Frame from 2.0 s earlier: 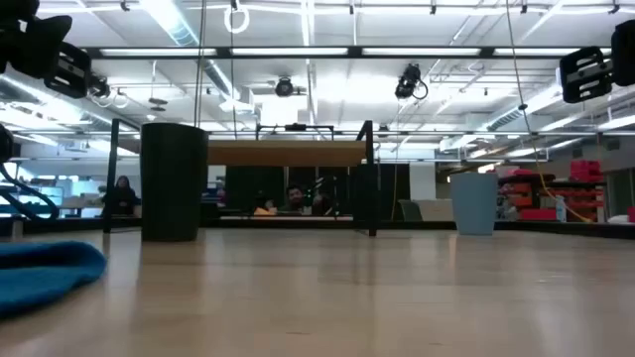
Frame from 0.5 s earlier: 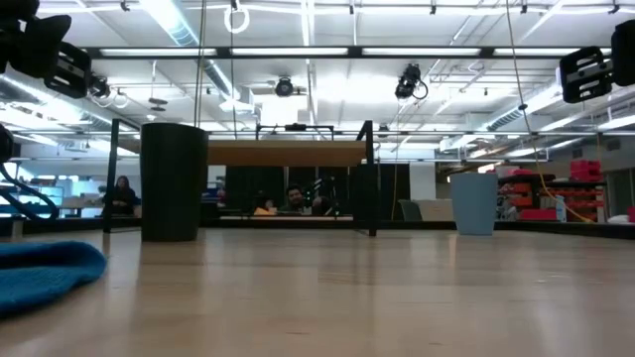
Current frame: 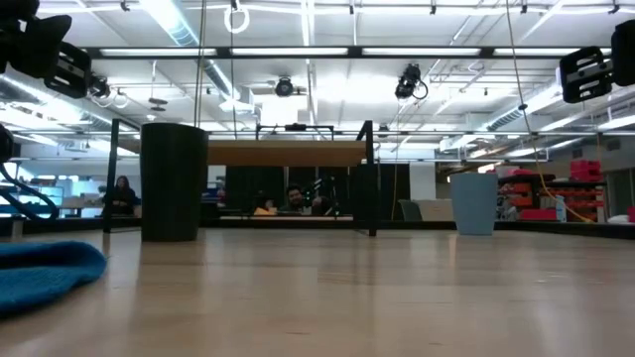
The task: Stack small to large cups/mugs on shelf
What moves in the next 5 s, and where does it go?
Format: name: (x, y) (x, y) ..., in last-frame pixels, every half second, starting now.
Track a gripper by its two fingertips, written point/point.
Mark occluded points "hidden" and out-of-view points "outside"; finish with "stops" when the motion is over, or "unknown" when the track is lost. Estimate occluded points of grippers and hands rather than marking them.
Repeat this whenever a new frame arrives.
robot's left gripper: (65, 23)/outside (66, 24)/outside (66, 24)/outside (67, 7)/outside outside outside outside outside outside outside outside
robot's right gripper: (618, 36)/(614, 38) (618, 36)/(614, 38) (617, 36)/(614, 38) outside outside outside outside outside outside outside outside

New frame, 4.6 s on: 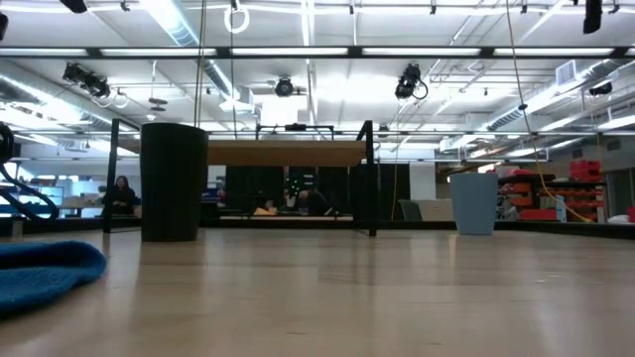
robot's right gripper: outside outside outside (483, 17)/(484, 18) (490, 86)/(492, 86) (490, 141)/(501, 141) (483, 164)/(494, 164) (487, 181)/(498, 180) (483, 180)/(495, 179) (475, 179)/(487, 180) (474, 187)/(486, 187)

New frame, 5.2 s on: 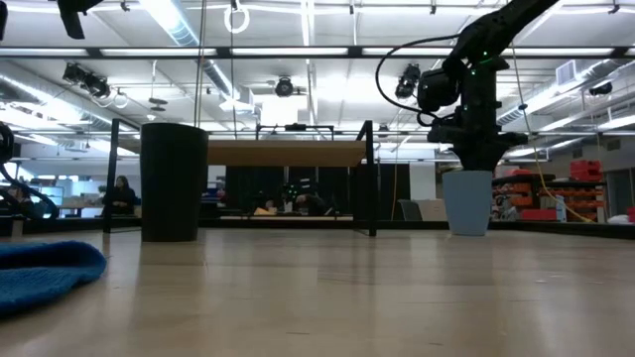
light blue cup: (467, 202) (462, 202) (442, 119) (423, 35) (335, 43) (306, 140) (269, 151) (272, 156) (281, 172) (274, 180) (267, 187)
robot's left gripper: outside outside outside outside outside outside outside stops
robot's right gripper: (476, 187)/(485, 187) (478, 186)/(479, 186) (478, 136)/(479, 137) (434, 39)/(434, 40) (348, 44)/(348, 44) (317, 125)/(317, 125) (285, 134)/(285, 134) (287, 138)/(287, 138) (294, 148)/(294, 148) (292, 158)/(292, 159) (282, 159)/(284, 160)

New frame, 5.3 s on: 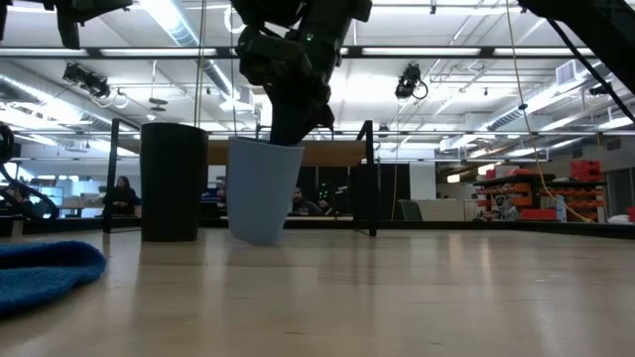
tall dark green cup: (173, 181) (173, 181) (173, 181) (173, 181) (173, 181) (173, 181) (173, 181) (168, 181) (161, 181) stops
robot's right gripper: (274, 157)/(278, 159) (273, 156)/(276, 159) (268, 155)/(274, 160) (269, 156)/(276, 161) (271, 137)/(278, 142) (233, 85)/(236, 89) (217, 119)/(217, 120) (215, 130)/(215, 130) (203, 143)/(203, 143) (205, 114)/(207, 115) (315, 23)/(316, 25)

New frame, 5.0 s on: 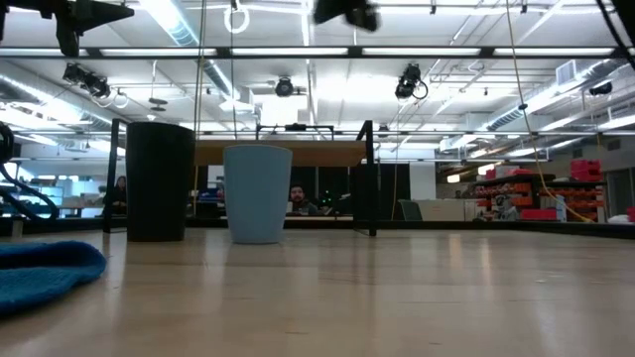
clear mug: hidden hidden hidden hidden hidden hidden hidden hidden (558, 123) (421, 131) (357, 163)
robot's right gripper: (315, 23)/(316, 25) outside outside outside outside outside outside outside (568, 120)/(568, 121) (436, 126)/(436, 126) (367, 150)/(367, 150)

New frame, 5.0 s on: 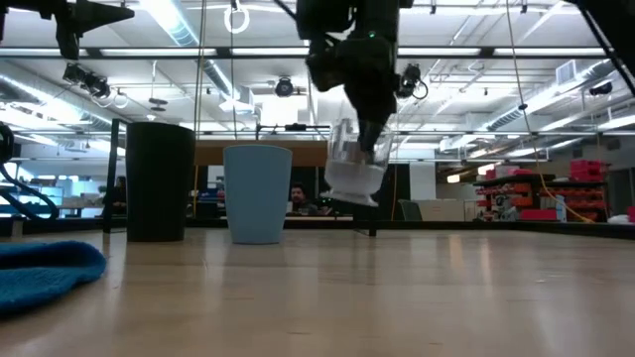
clear mug: (357, 163) (340, 189) (283, 153) (225, 117) (199, 123) (193, 157) (188, 185) (188, 190) (187, 195) stops
robot's right gripper: (367, 150)/(367, 150) (349, 171)/(349, 171) (349, 167)/(349, 167) (268, 90)/(268, 90) (234, 139)/(234, 139) (225, 156)/(225, 157) (220, 162)/(222, 163) (218, 160)/(222, 163) (215, 159)/(221, 163) (243, 49)/(248, 59) outside

